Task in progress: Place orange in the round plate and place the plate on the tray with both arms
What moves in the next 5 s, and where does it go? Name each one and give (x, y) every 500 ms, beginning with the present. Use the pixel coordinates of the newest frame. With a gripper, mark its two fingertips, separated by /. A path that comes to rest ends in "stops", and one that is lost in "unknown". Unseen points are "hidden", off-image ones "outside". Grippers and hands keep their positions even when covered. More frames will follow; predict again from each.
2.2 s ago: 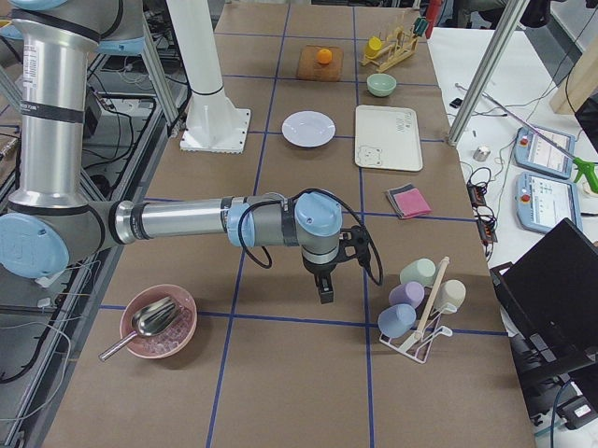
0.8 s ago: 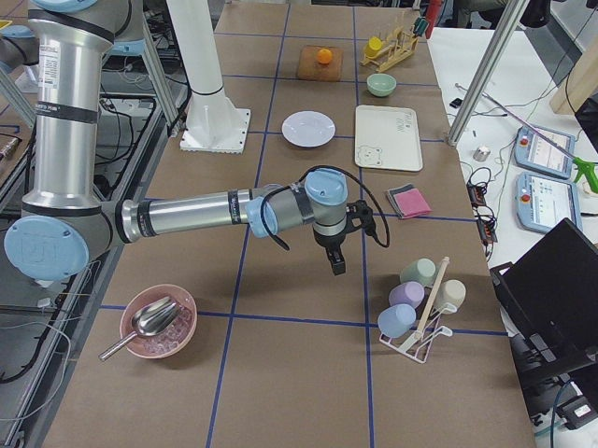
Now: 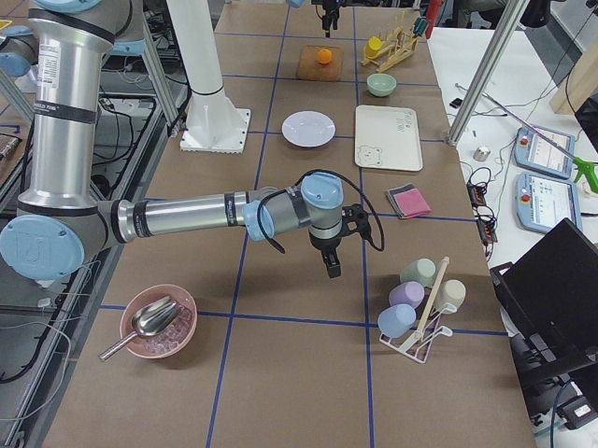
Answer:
orange fruit: (324, 56) (324, 56) (324, 56) (324, 56) (324, 57) (324, 66) (322, 84) (319, 112) (317, 122) (316, 126) (315, 128)
robot's left gripper: (335, 30)/(328, 38) (328, 43)/(322, 52) (326, 48)/(320, 57) (328, 52)/(322, 61) (328, 55)/(322, 62) (329, 56)/(325, 63) (322, 85)/(320, 94) (319, 113)/(319, 123) (317, 123)/(316, 133) (315, 117)/(313, 129) (334, 78)/(330, 89)
robot's right gripper: (323, 246)/(332, 274) (322, 246)/(331, 274) (322, 247)/(331, 275) (322, 247)/(331, 276) (322, 248)/(331, 276) (322, 248)/(331, 276) (322, 247)/(331, 275) (322, 247)/(331, 275) (322, 247)/(331, 275) (323, 244)/(332, 272) (329, 228)/(338, 255)

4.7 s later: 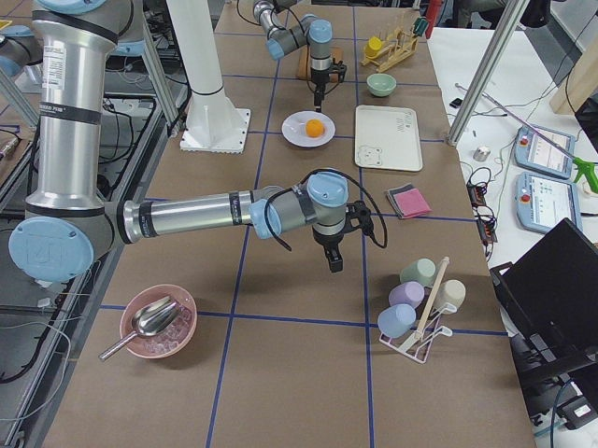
orange fruit: (315, 128) (315, 128) (315, 128) hidden hidden (315, 128) (315, 128) (315, 128) (318, 125) (322, 122) (325, 120)
round white plate: (308, 129) (308, 129) (308, 129) (308, 129) (308, 129) (308, 129) (308, 129) (308, 129) (311, 126) (314, 123) (318, 121)
robot's left gripper: (323, 102)/(320, 114) (344, 54)/(338, 65) (350, 12)/(341, 21) outside outside stops
robot's right gripper: (325, 240)/(334, 267) (335, 212)/(342, 239) (337, 180)/(340, 206) (332, 150)/(330, 174) (317, 134)/(310, 156) (305, 126)/(296, 146) (305, 129)/(295, 148) (306, 131)/(297, 147) (304, 134)/(300, 143) (307, 133)/(305, 138) (314, 122)/(314, 123)

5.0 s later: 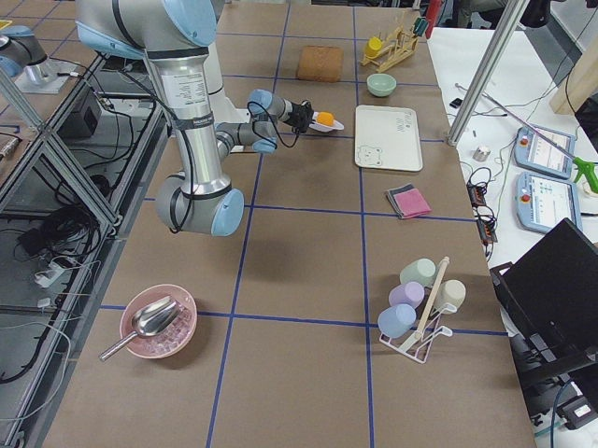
orange fruit: (325, 119) (333, 104) (361, 111) (393, 122) (398, 129) (390, 133) (386, 133) hidden hidden (393, 133) (392, 133)
round white plate: (318, 120) (325, 105) (354, 111) (385, 121) (394, 126) (391, 130) stops
robot's right gripper: (314, 122)/(314, 123) (320, 109)/(319, 110) (346, 112)/(345, 113) (379, 124)/(379, 124) (384, 125)/(381, 129) (370, 114)/(361, 133) (369, 121)/(365, 141) (377, 157)/(380, 179) (360, 226)/(372, 250) (320, 277)/(336, 304) (303, 280)/(313, 312)

